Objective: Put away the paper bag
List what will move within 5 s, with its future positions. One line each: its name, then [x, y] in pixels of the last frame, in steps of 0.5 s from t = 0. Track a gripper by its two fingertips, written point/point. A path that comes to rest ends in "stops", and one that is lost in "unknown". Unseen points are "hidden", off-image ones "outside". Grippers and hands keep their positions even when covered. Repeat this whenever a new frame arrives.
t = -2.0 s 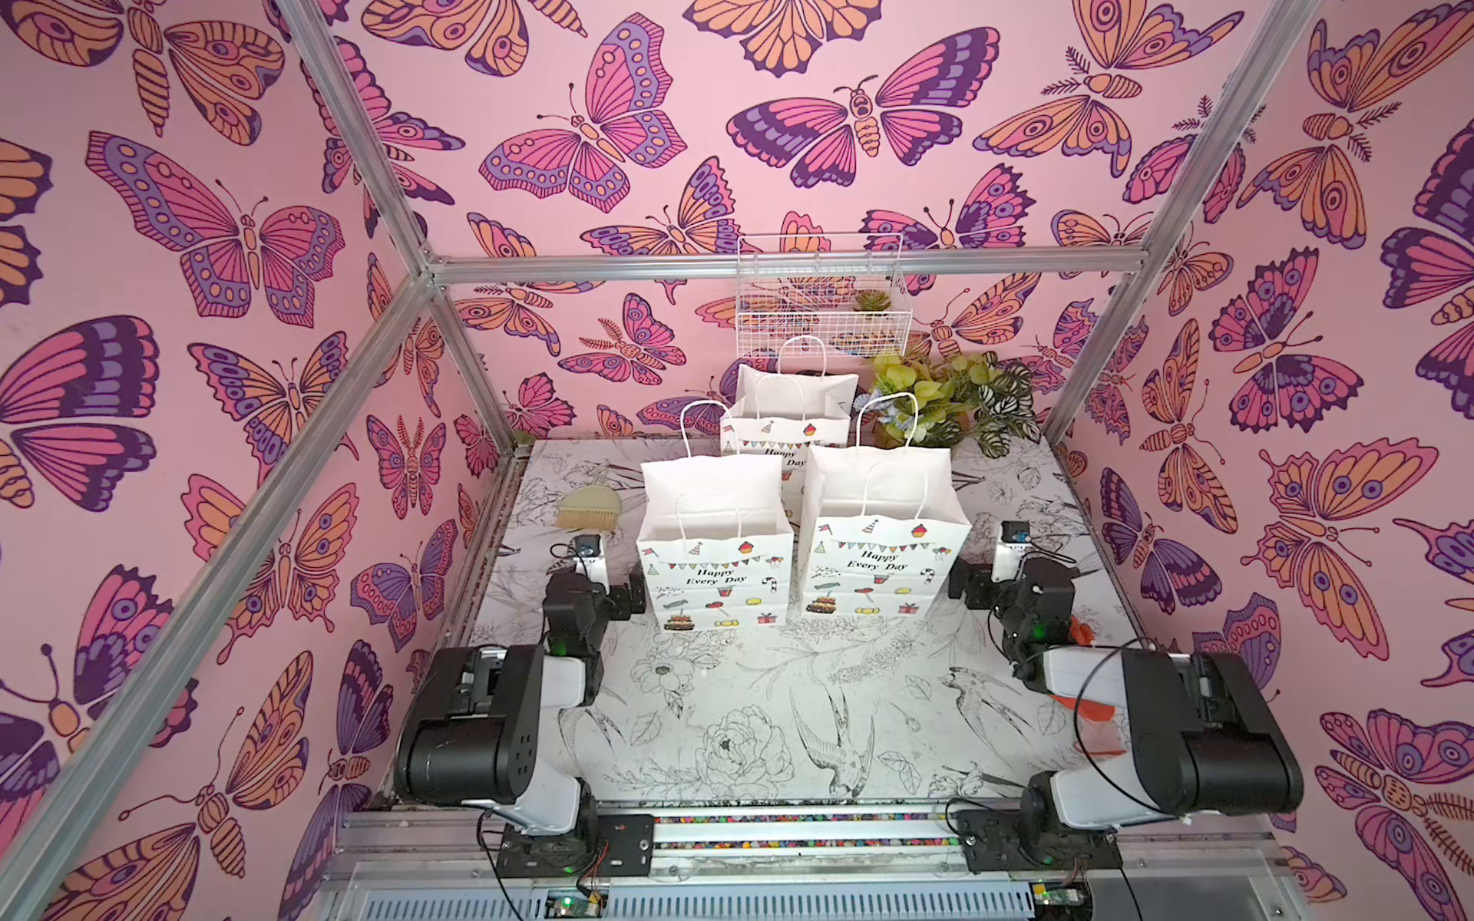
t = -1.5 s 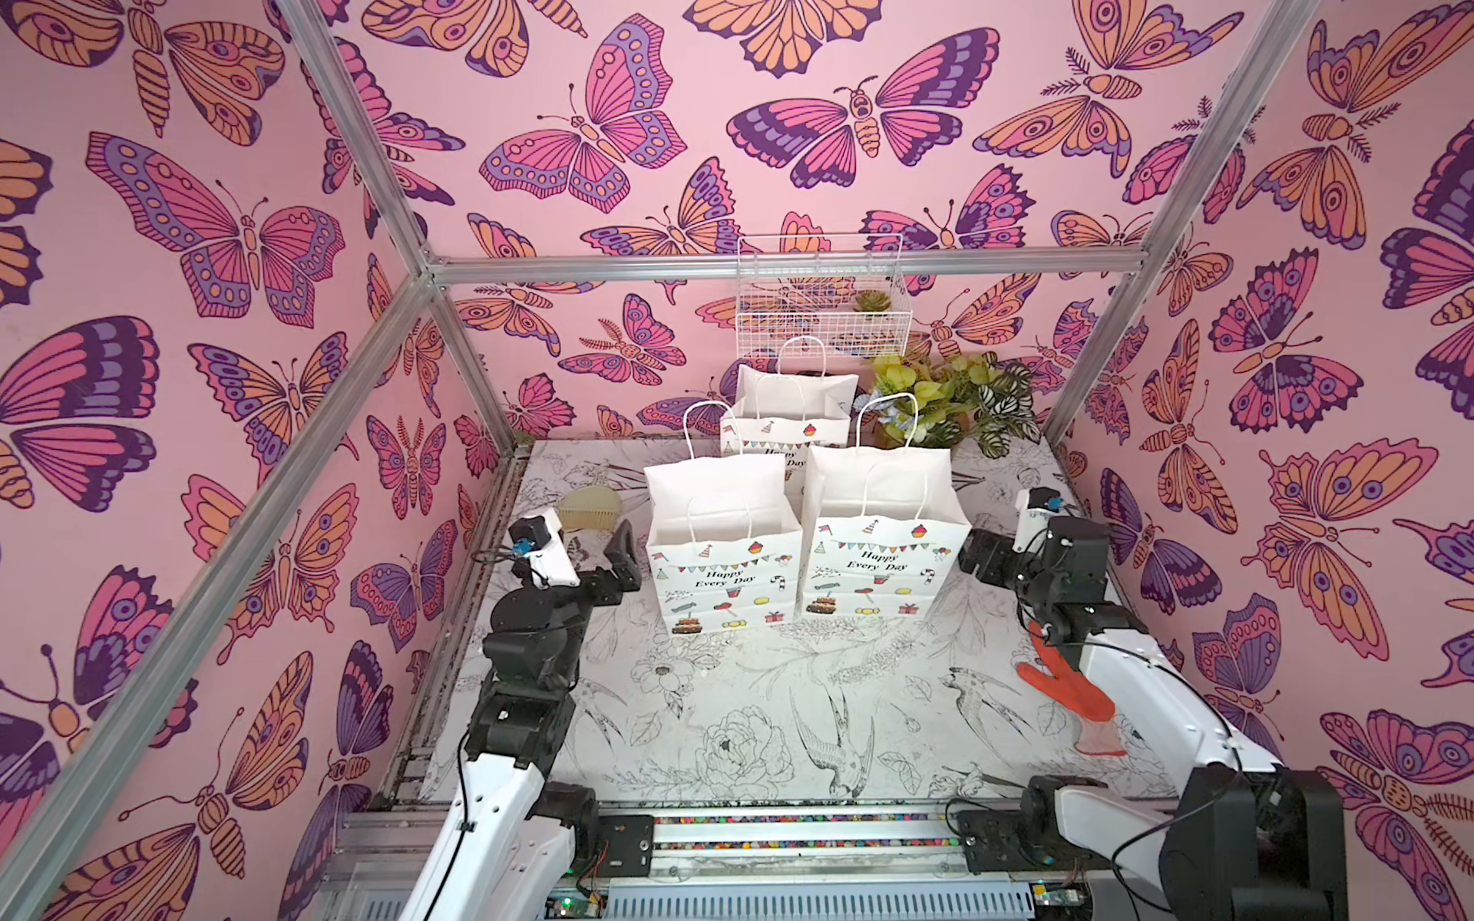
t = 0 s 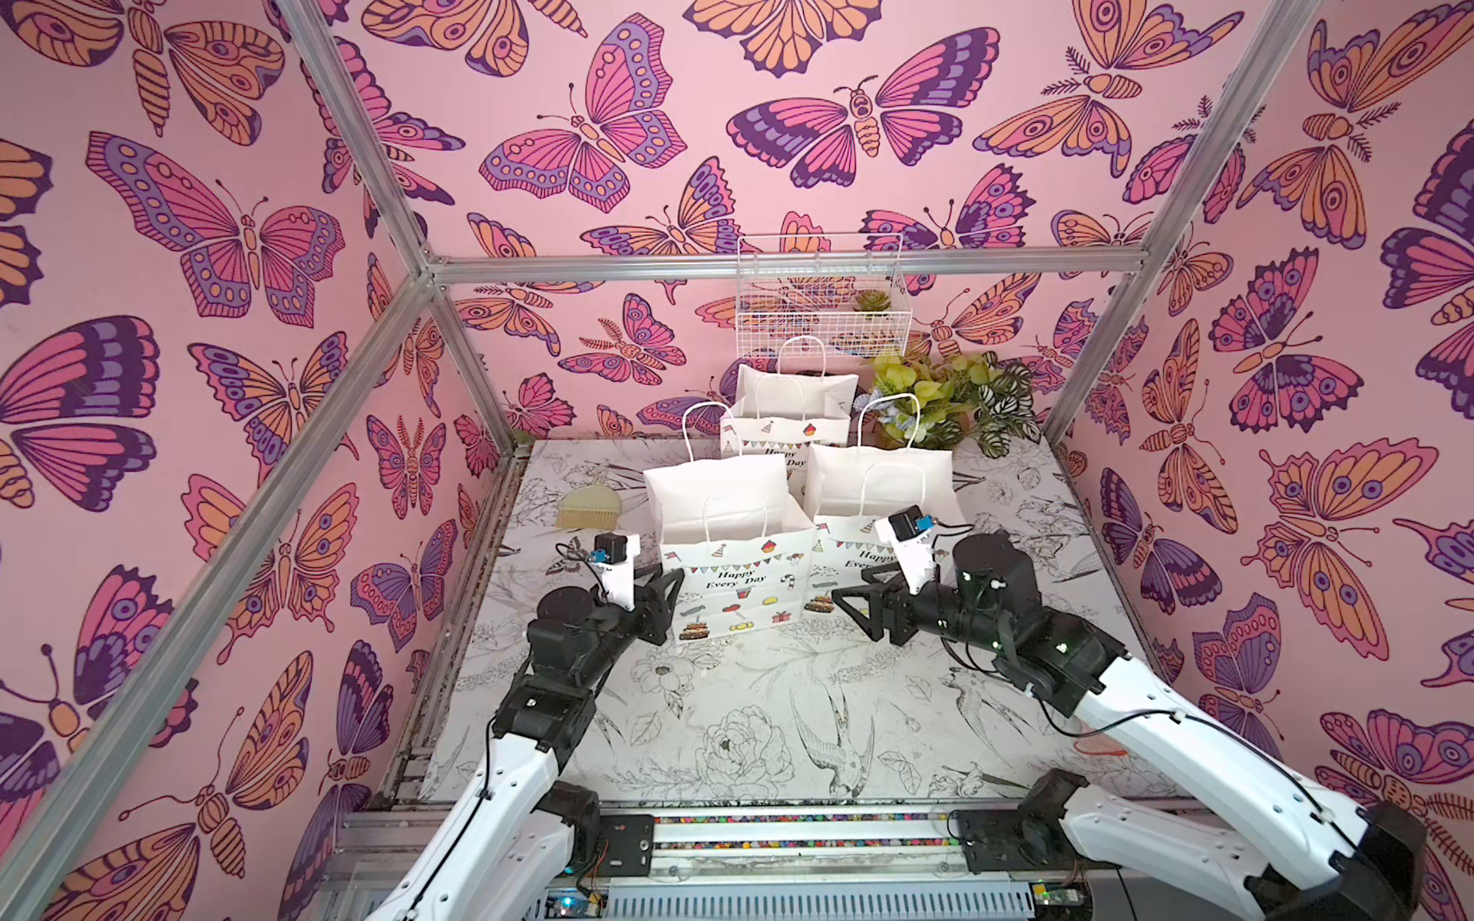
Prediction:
white printed paper gift bag: [726, 541] [727, 543] [729, 544] [730, 546] [730, 550] [752, 559] [779, 569] [798, 567] [811, 556] [818, 554] [795, 583]
robot's left gripper: [663, 567]/[681, 572] [667, 563]/[703, 576] [669, 563]/[703, 576] [671, 563]/[705, 574] [672, 563]/[705, 574] [631, 561]/[687, 577] [578, 561]/[640, 579] [623, 606]/[673, 639] [651, 611]/[693, 644] [668, 587]/[706, 624] [681, 580]/[710, 641]
robot's right gripper: [835, 594]/[862, 577] [818, 590]/[849, 566] [790, 565]/[818, 539] [775, 558]/[792, 540] [776, 550]/[780, 546] [779, 553]/[779, 553] [847, 579]/[847, 578] [927, 539]/[926, 538] [927, 522]/[926, 522] [929, 544]/[929, 544] [925, 533]/[924, 533]

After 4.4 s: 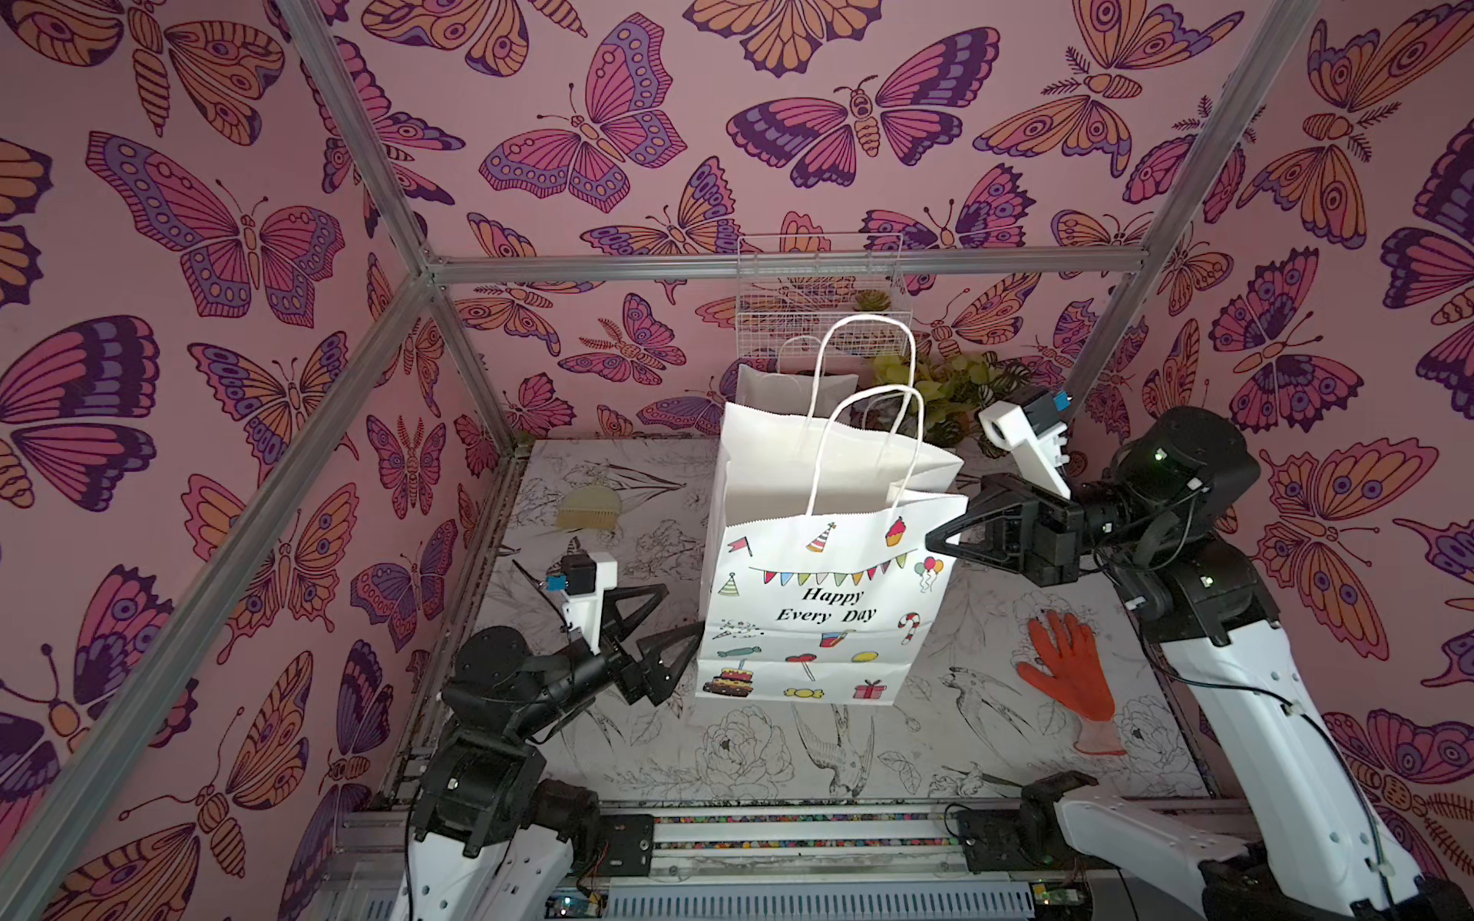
white printed paper gift bag: [822, 548] [799, 577] [794, 587] [792, 592] [789, 600] [790, 604] [793, 609] [796, 619] [795, 629] stops
robot's left gripper: [667, 589]/[705, 624] [680, 579]/[710, 636] [696, 588]/[713, 632] [689, 564]/[713, 619] [704, 542]/[718, 591] [713, 551]/[722, 596] [714, 559]/[727, 601] [707, 562]/[722, 619] [713, 562]/[722, 602] [716, 572]/[720, 593] [716, 574]/[722, 595]
robot's right gripper: [930, 543]/[929, 542] [925, 537]/[924, 536] [922, 528]/[922, 528] [899, 531]/[899, 531] [891, 539]/[891, 539] [880, 554]/[880, 554] [866, 572]/[866, 572] [885, 586]/[885, 585] [880, 585]/[880, 585] stops

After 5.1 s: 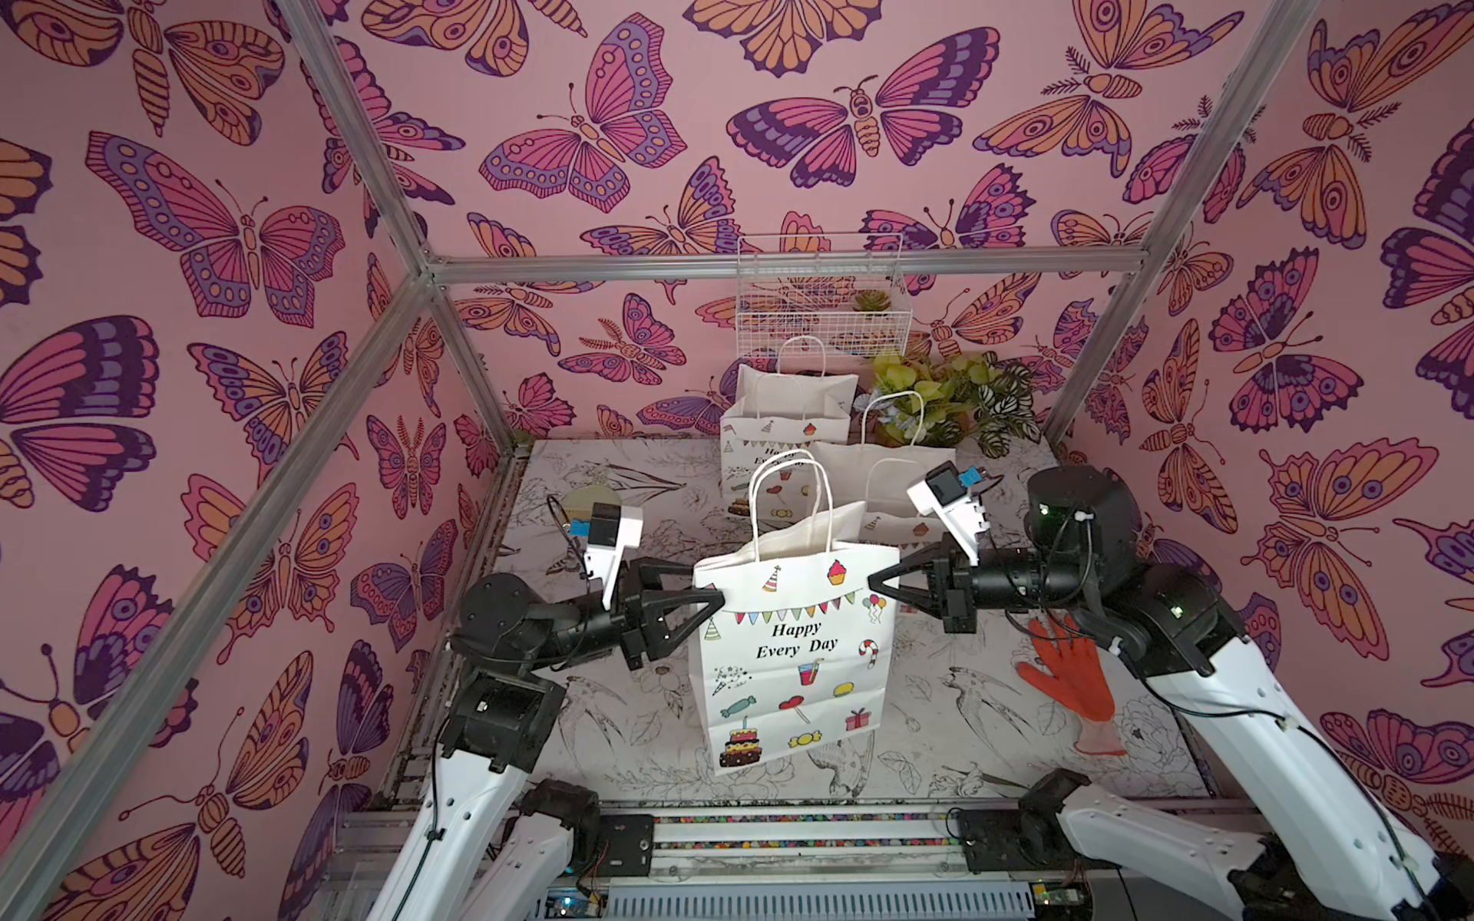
white printed paper gift bag: [795, 635] [797, 635] [799, 642] [799, 606] [792, 606] [803, 594] [815, 589] [813, 585] [806, 600] [800, 607] [792, 625]
robot's left gripper: [716, 574]/[722, 596] [719, 580]/[721, 589] [727, 583]/[727, 584] [726, 528]/[725, 529] [712, 516]/[711, 517] [708, 489]/[707, 490] [721, 489]/[720, 490] [728, 468]/[728, 469] [724, 498]/[723, 498] [723, 498]/[723, 499] [720, 516]/[720, 516]
robot's right gripper: [870, 582]/[870, 582] [871, 581]/[871, 581] [871, 583]/[882, 563] [936, 549]/[964, 502] [903, 584]/[936, 542] [894, 609]/[896, 573] [874, 622]/[865, 590] [870, 611]/[864, 595] [873, 591]/[869, 571] [846, 574]/[846, 557] [865, 584]/[864, 554]

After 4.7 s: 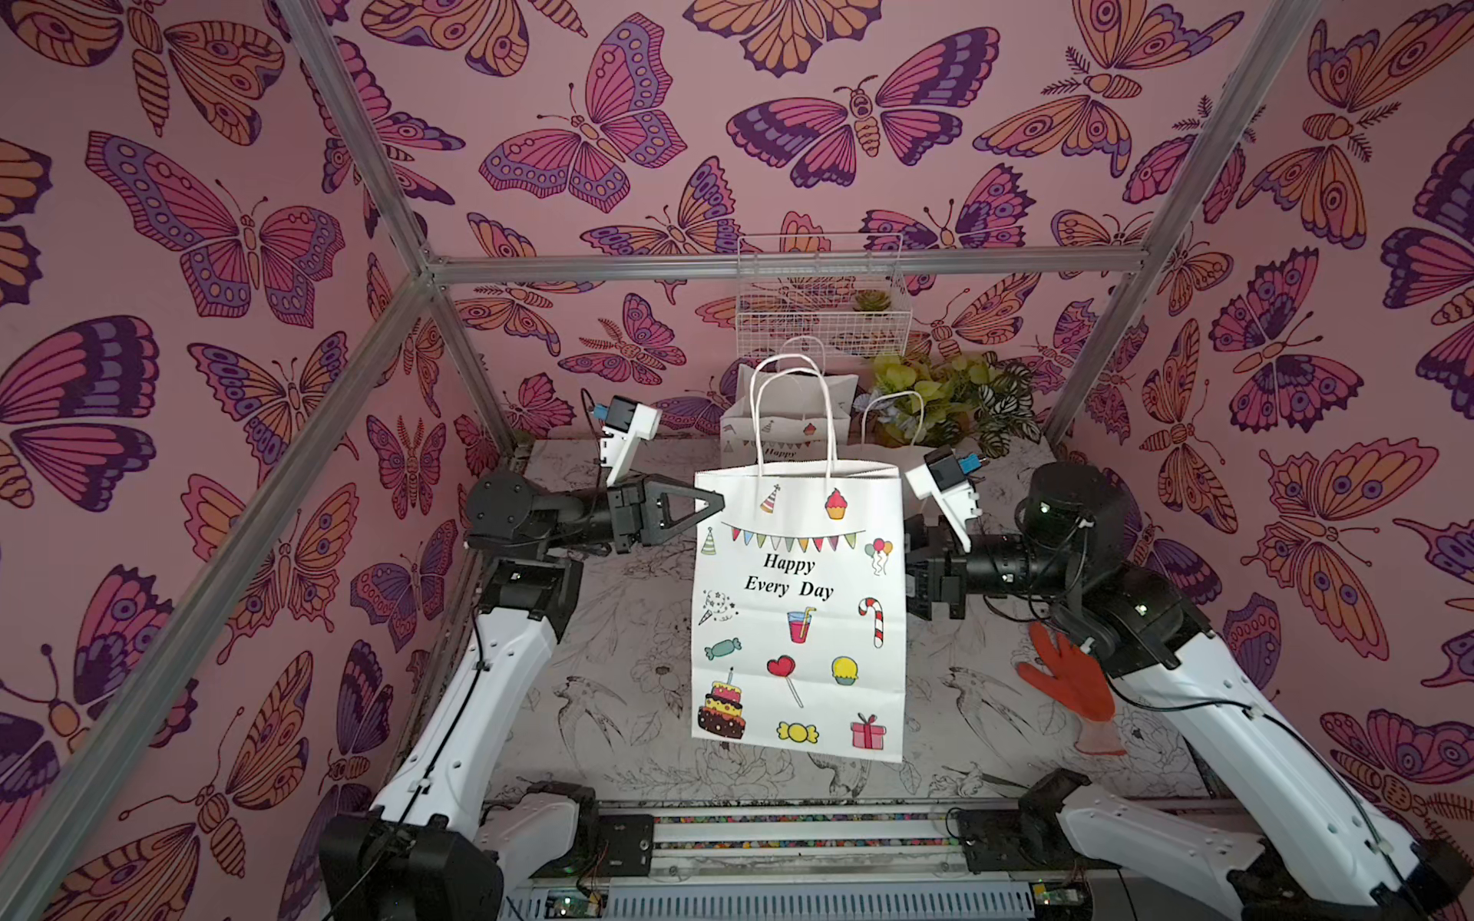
white printed paper gift bag: [799, 606] [789, 633] [785, 642] [788, 638] [790, 622] [800, 617] [823, 589] [836, 595] [842, 591] [838, 560] [836, 555]
robot's left gripper: [722, 502]/[722, 503] [718, 517]/[718, 517] [718, 525]/[718, 525] [716, 525]/[716, 525] [713, 515]/[713, 515] [718, 512]/[719, 531] [704, 464]/[718, 504] [700, 534]/[717, 591] [720, 576]/[725, 635] [748, 593]/[746, 647] [755, 604]/[755, 628]
robot's right gripper: [854, 578]/[855, 553] [863, 580]/[857, 551] [869, 580]/[849, 543] [852, 568]/[842, 543] [826, 555]/[826, 544] [835, 547]/[835, 546] [870, 506]/[870, 506] [880, 515]/[879, 515] [890, 505]/[889, 505] [888, 458]/[887, 457] [885, 456]/[884, 456]

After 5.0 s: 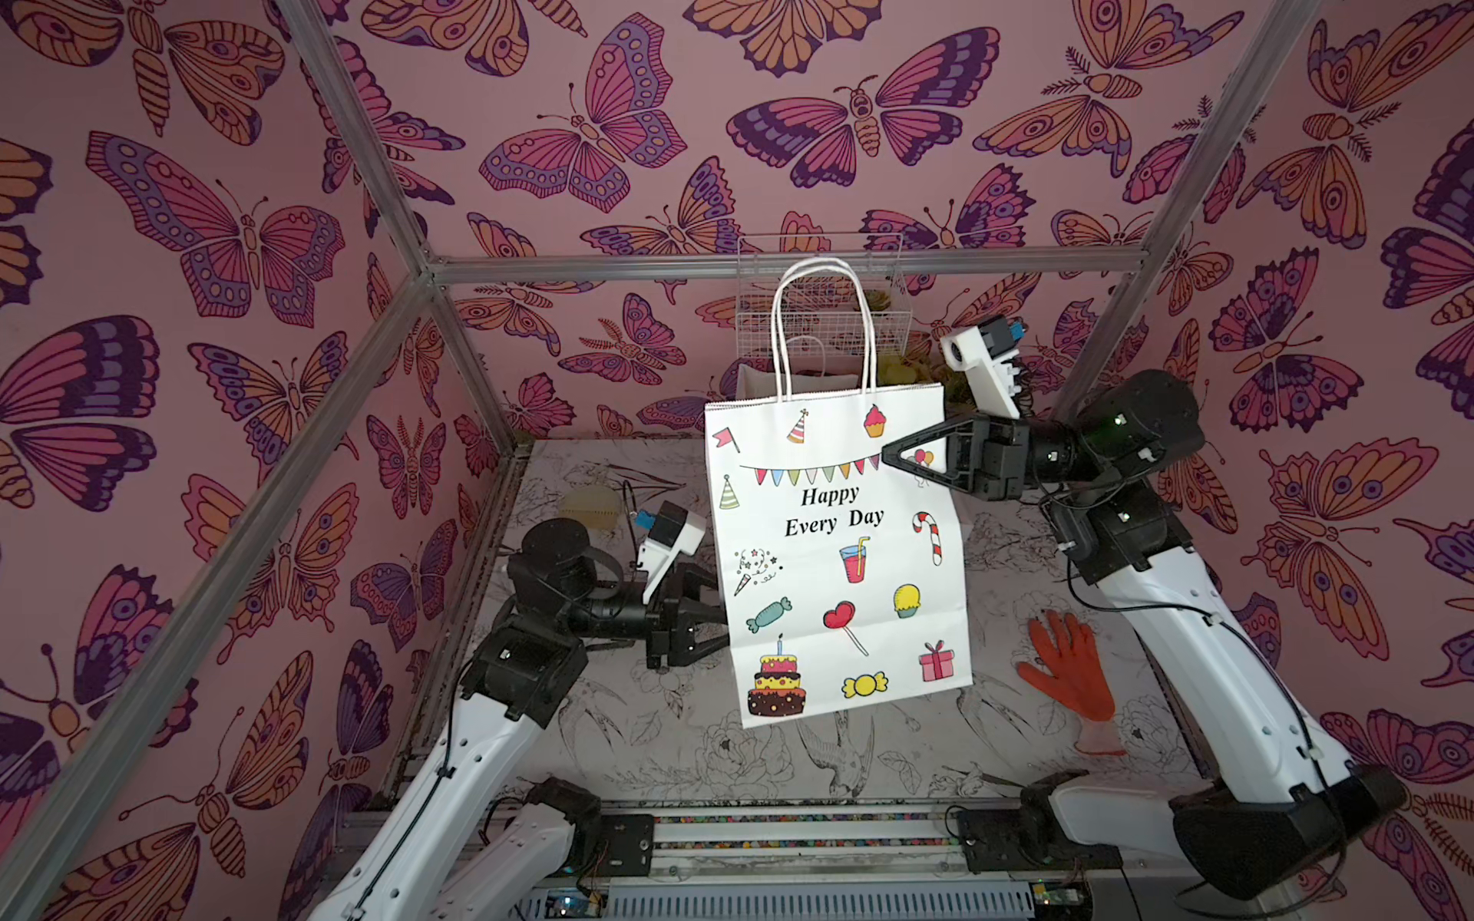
white printed paper gift bag: [836, 555] [831, 583] [841, 608] [837, 608] [833, 607] [828, 605] stops
robot's left gripper: [755, 604]/[755, 628] [754, 609]/[754, 614] [744, 568]/[746, 632] [719, 525]/[729, 578] [730, 531]/[734, 566] [736, 539]/[738, 562] [744, 552]/[745, 555] stops
robot's right gripper: [885, 456]/[884, 456] [880, 492]/[879, 491] [872, 505]/[871, 505] [878, 521]/[878, 520] [868, 537]/[867, 536] [867, 530]/[867, 530] [866, 536]/[866, 535] [883, 554]/[869, 535] [875, 517]/[872, 507] [872, 537]/[870, 527] [862, 561]/[860, 554]

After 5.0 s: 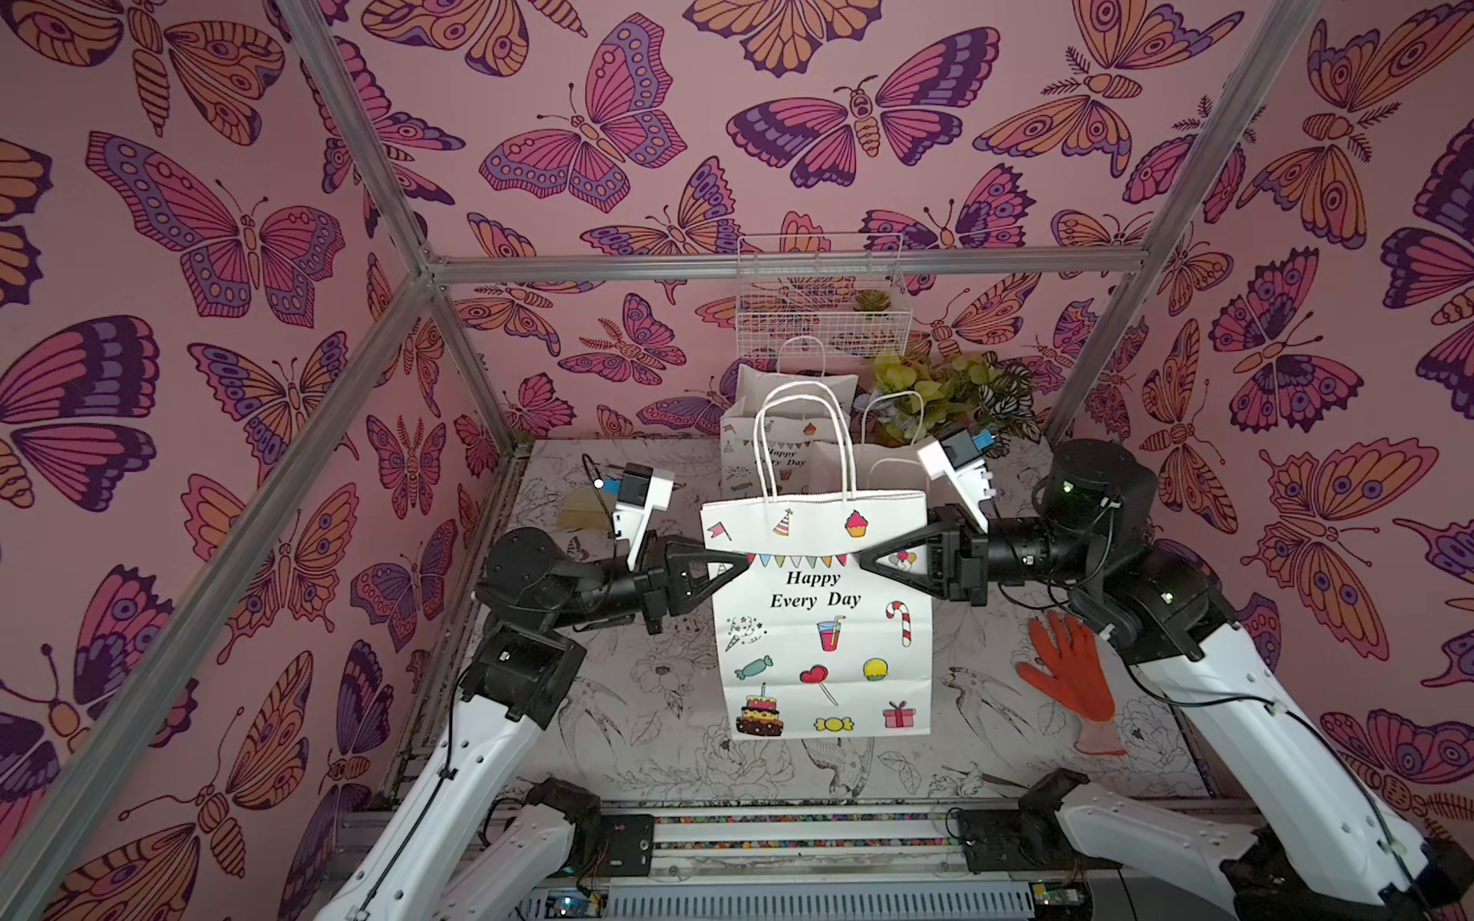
robot's left gripper: [746, 559]/[746, 560] [745, 555]/[747, 570] [761, 572]/[758, 604] [761, 587]/[761, 589] [757, 583]/[757, 584] [754, 581]/[754, 582] [752, 574]/[752, 599] [763, 592]/[761, 609] [764, 599]/[764, 600] [764, 601]/[764, 602] [764, 585]/[761, 621]
robot's right gripper: [862, 561]/[860, 554] [868, 558]/[867, 558] [866, 544]/[866, 544] [868, 538]/[868, 537] [873, 573]/[864, 556] [872, 572]/[872, 572] [882, 569]/[882, 568] [886, 560]/[885, 560] [887, 566]/[883, 557] [893, 599]/[889, 587] [888, 585]/[888, 584]

